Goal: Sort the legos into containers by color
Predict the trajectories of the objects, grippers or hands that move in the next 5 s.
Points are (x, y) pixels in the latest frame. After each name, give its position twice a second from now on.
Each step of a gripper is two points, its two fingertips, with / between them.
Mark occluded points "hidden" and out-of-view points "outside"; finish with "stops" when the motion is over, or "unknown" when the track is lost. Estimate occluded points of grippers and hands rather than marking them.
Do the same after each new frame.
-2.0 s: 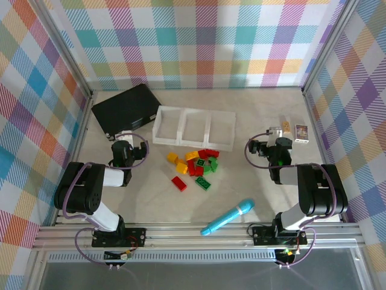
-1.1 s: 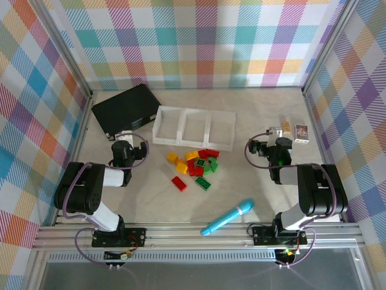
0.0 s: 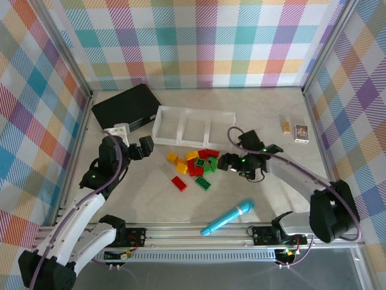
small green lego brick: (213, 167) (214, 167) (215, 168) (217, 169) (221, 171) (221, 171) (221, 171) (221, 171) (222, 171) (223, 168) (222, 151)
robot's left gripper: (126, 141)/(148, 137) (120, 153)/(141, 148) (128, 161)/(148, 157) stops
robot's right gripper: (221, 167)/(239, 173) (210, 164)/(227, 169) (210, 163)/(222, 165) (216, 165)/(225, 166) (218, 167)/(230, 167) (217, 169)/(231, 168) (214, 169)/(227, 166) (215, 171)/(226, 168) (217, 172)/(226, 169) (219, 169)/(225, 167) (213, 135)/(219, 134)

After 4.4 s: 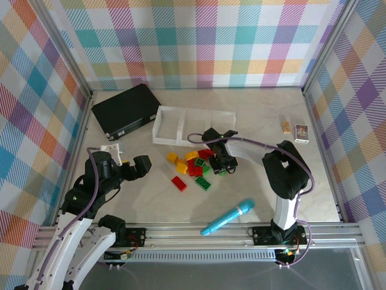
small green lego brick: (223, 171) (222, 155) (222, 138) (220, 133) hidden (220, 133) (220, 133) (220, 133) hidden hidden hidden
robot's left gripper: (129, 162)/(148, 158) (129, 163)/(148, 159) (128, 165)/(147, 161) (127, 166)/(147, 162) (123, 168)/(144, 163) (123, 169)/(144, 163) (120, 169)/(141, 164) (119, 169)/(140, 164) (118, 169)/(139, 163) (122, 169)/(142, 164) (123, 169)/(142, 163)
robot's right gripper: (219, 171)/(225, 169) (213, 143)/(220, 142) (217, 129)/(224, 128) (215, 131)/(228, 128) (205, 158)/(220, 152) (201, 191)/(214, 180) (199, 188)/(210, 179) (201, 187)/(205, 182) (199, 174)/(204, 170) (214, 123)/(220, 122) (213, 131)/(219, 131)

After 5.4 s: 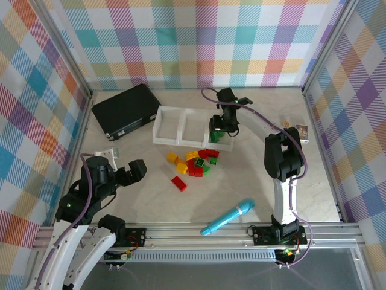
robot's right gripper: (213, 130)/(223, 130) (215, 134)/(228, 136) (214, 156)/(229, 159) (212, 160)/(225, 164) (209, 159)/(221, 163) (213, 159)/(223, 162) (210, 158)/(220, 158) (212, 159)/(219, 159) (212, 140)/(219, 140) (217, 119)/(223, 119) (214, 119)/(223, 118)

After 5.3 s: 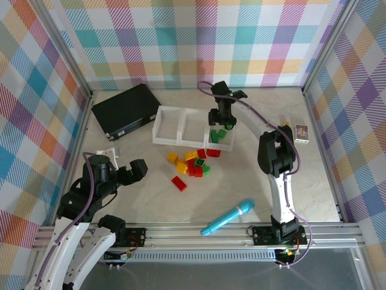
small green lego brick: (199, 162) (199, 162) (199, 162) (200, 162) (201, 162) (205, 163) (207, 158) (215, 136) (221, 119) hidden hidden
robot's right gripper: (214, 123)/(227, 122) (215, 141)/(229, 142) (198, 159)/(213, 160) (196, 157)/(209, 158) (198, 160)/(209, 161) (202, 160)/(210, 160) (204, 155)/(210, 155) (211, 125)/(217, 125) (219, 115)/(225, 114) (214, 118)/(226, 118) (211, 134)/(226, 133)

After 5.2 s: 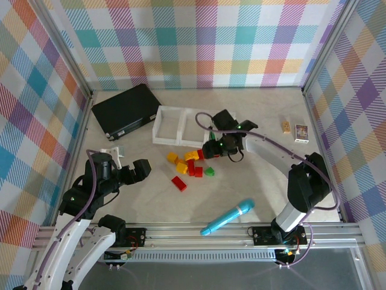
small green lego brick: hidden hidden (221, 134) hidden hidden hidden (224, 137) (225, 140) stops
small green lego brick: (209, 172) (210, 172) (211, 172) (212, 171) (214, 164) (218, 141) (223, 125) (224, 132) stops
robot's left gripper: (129, 169)/(148, 164) (129, 169)/(148, 163) (129, 169)/(148, 163) (129, 169)/(148, 163) (129, 169)/(148, 163) (129, 169)/(148, 163) (129, 169)/(148, 164) (139, 172)/(158, 169) (159, 168)/(181, 170) (181, 168)/(199, 169) (191, 166)/(207, 166)
robot's right gripper: (207, 154)/(222, 151) (205, 170)/(218, 164) (206, 173)/(217, 168) (206, 171)/(213, 168) (211, 167)/(217, 164) (216, 126)/(222, 125) (213, 124)/(221, 123) (214, 127)/(229, 126) (231, 155)/(247, 156) (235, 162)/(252, 164) (238, 164)/(255, 166)

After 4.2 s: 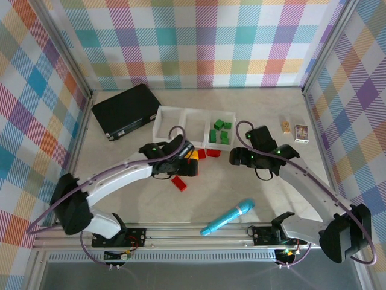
small red lego brick: (195, 170) (195, 170) (196, 170) (199, 169) (200, 169) (200, 169) (200, 169) (203, 164) hidden (195, 127) (194, 135)
robot's left gripper: (172, 166)/(192, 168) (187, 166)/(205, 166) (191, 167)/(206, 167) (197, 165)/(212, 165) (190, 162)/(210, 164) (191, 162)/(208, 164) (197, 166)/(207, 167) (201, 166)/(207, 167) (200, 129)/(207, 130) (193, 125)/(199, 125) (190, 123)/(203, 124)
robot's right gripper: (234, 158)/(251, 159) (236, 164)/(253, 166) (238, 167)/(255, 169) (238, 168)/(256, 170) stops

